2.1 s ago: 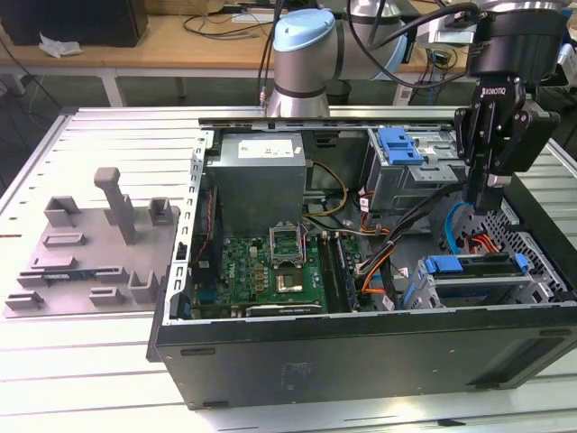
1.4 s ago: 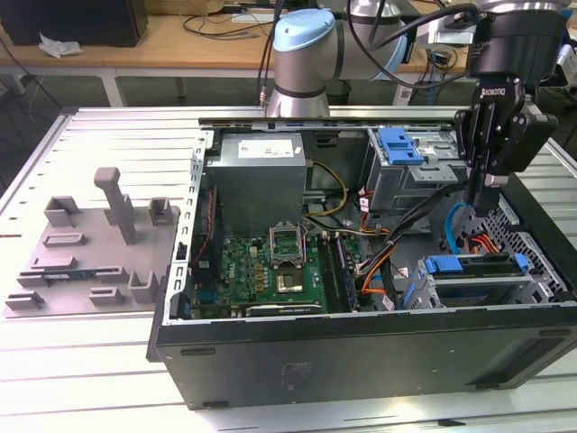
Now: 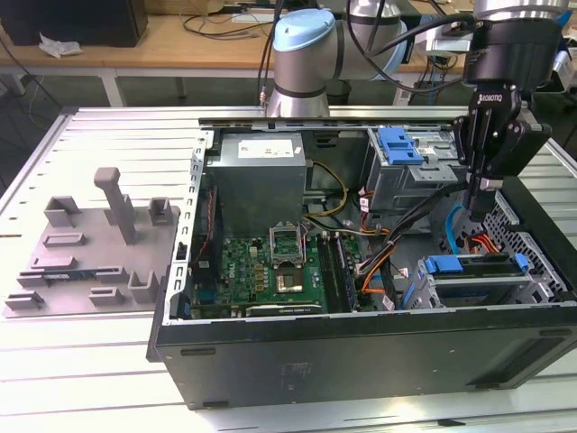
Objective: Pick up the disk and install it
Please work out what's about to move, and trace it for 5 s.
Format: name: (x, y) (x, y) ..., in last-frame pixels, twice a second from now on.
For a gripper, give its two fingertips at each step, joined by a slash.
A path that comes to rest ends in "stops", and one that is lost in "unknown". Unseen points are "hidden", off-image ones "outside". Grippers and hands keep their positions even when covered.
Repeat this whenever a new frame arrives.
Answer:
gripper: (476, 210)/(479, 212) (476, 210)/(479, 212) (477, 212)/(480, 213) (477, 214)/(480, 216) (477, 217)/(480, 219) (478, 221)/(480, 223) (479, 224)/(482, 226) (481, 228)/(483, 231) (483, 232)/(485, 235) stops

